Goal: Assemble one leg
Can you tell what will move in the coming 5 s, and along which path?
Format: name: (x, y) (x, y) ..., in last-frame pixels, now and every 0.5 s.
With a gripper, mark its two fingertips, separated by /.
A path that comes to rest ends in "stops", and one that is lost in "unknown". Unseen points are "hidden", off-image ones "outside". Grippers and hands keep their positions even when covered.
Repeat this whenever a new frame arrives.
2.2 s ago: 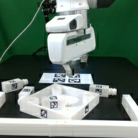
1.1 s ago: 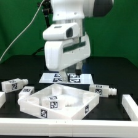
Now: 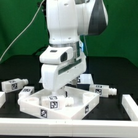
white square tabletop: (60, 102) (61, 103) (62, 104) (69, 105) (76, 106) (90, 107) (99, 108) (97, 108) stops
white table leg with tags: (56, 102) (57, 103) (59, 103) (67, 105) (74, 106) (88, 108) (96, 108) (95, 109) stops
gripper: (64, 98)/(73, 91) (68, 95)/(69, 94) (67, 95)/(68, 94) (70, 97)/(70, 97) (70, 97)/(70, 97) (81, 99)/(81, 98) (88, 99)/(88, 99) (88, 99)/(88, 93) (86, 83)/(89, 78) (95, 86)/(96, 80) (95, 94)/(96, 87)

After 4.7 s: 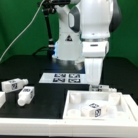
white table leg with tags: (102, 91) (100, 90) (94, 89) (80, 86) (79, 86) (78, 85) (77, 86) stops
gripper: (96, 90)/(97, 83) (94, 94)/(96, 88) (85, 91)/(86, 88) (71, 89)/(72, 85) (71, 89)/(70, 86) (75, 89)/(69, 86) (79, 90)/(66, 85) (78, 80)/(64, 76) (74, 81)/(66, 76) (63, 80)/(68, 76) (60, 80)/(71, 77)

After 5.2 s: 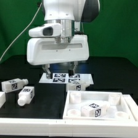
gripper: (53, 79)/(69, 76) (52, 79)/(73, 77) (51, 77)/(71, 77) (61, 77)/(77, 78) (59, 77)/(68, 79) (55, 78)/(65, 81) (55, 79)/(65, 82) (59, 79)/(69, 82) (61, 78)/(72, 81) (66, 81)/(77, 85) (66, 81)/(77, 85)

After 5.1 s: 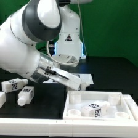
white table leg with tags: (77, 86) (77, 86) (77, 85) (80, 81) (84, 75) (89, 73) (102, 69) (105, 70) (108, 70) (113, 74) (112, 76)
gripper: (66, 82)/(77, 86) (67, 84)/(79, 88) (70, 85)/(76, 88) (73, 79)/(79, 81) (78, 74)/(84, 75) (82, 72)/(89, 73) (98, 65)/(105, 65) (100, 66)/(109, 65) (102, 65)/(113, 65) (106, 68)/(117, 68) (105, 69)/(117, 68)

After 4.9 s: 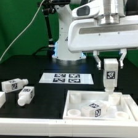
white table leg with tags: (111, 75) (117, 77) (133, 84) (126, 90) (127, 93) (126, 97) (125, 100) (124, 102) stops
gripper: (105, 69)/(117, 68) (111, 71)/(123, 70) (128, 77)/outside (121, 82)/(134, 82) (119, 86)/(131, 86) (121, 89)/(133, 88) (119, 94)/(131, 94) (118, 95)/(130, 95) (113, 79)/outside (111, 82)/outside (105, 83)/(133, 82)

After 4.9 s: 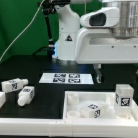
white square tabletop: (96, 109) (96, 109) (96, 109) (96, 109) (96, 109) (98, 108) (99, 108) stops
white table leg with tags: (124, 102) (124, 102) (124, 102) (123, 102) (122, 102) (126, 102) (127, 102) stops
white table leg with tags: (94, 110) (94, 110) (94, 110) (94, 110) (94, 110) (96, 110) (98, 110) stops
gripper: (105, 83)/(133, 82) (108, 86)/(137, 85) (112, 90)/(135, 90) (117, 90)/(130, 90) (117, 90)/(130, 91) (127, 88)/(135, 92) (126, 87)/outside (120, 87)/outside (114, 89)/outside (115, 91)/outside (122, 91)/(135, 91)

